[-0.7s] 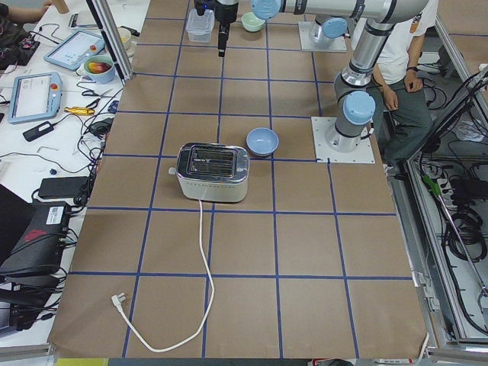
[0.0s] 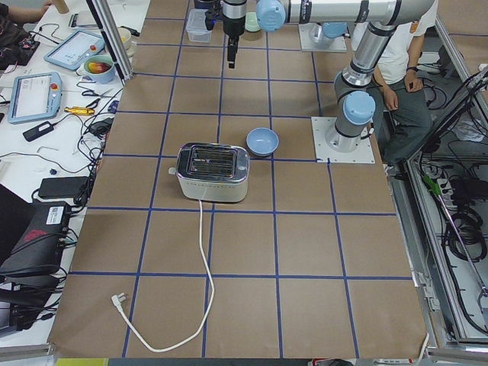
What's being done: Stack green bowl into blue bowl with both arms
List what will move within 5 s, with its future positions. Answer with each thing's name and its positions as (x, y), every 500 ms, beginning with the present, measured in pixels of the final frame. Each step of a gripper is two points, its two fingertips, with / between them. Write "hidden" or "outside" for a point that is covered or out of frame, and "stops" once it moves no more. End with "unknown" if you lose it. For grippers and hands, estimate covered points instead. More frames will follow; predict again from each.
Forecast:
blue bowl: (262, 142) (262, 142) (262, 142) (262, 142) (262, 145) (253, 132) (237, 97) (228, 86) (221, 78) (214, 71) (213, 71)
right gripper: (231, 68)/(231, 63) (249, 109)/(248, 104) (258, 131)/(257, 125) (260, 137)/(259, 130) (261, 138)/(260, 135) (252, 123)/(251, 121) (235, 87)/(235, 85) (227, 76)/(227, 74) (219, 68)/(220, 66) (212, 61)/(213, 59) (216, 61)/(216, 58)

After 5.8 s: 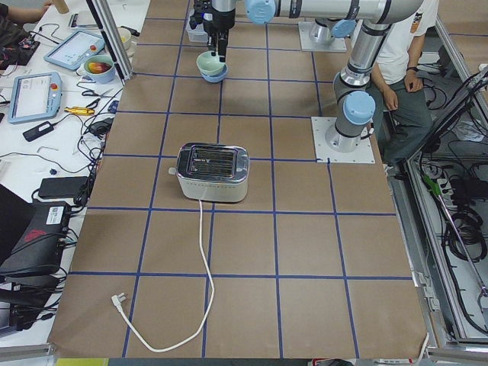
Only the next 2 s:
left gripper: (213, 56)/(213, 53) (211, 48)/(211, 44) (209, 43)/(209, 38) outside outside

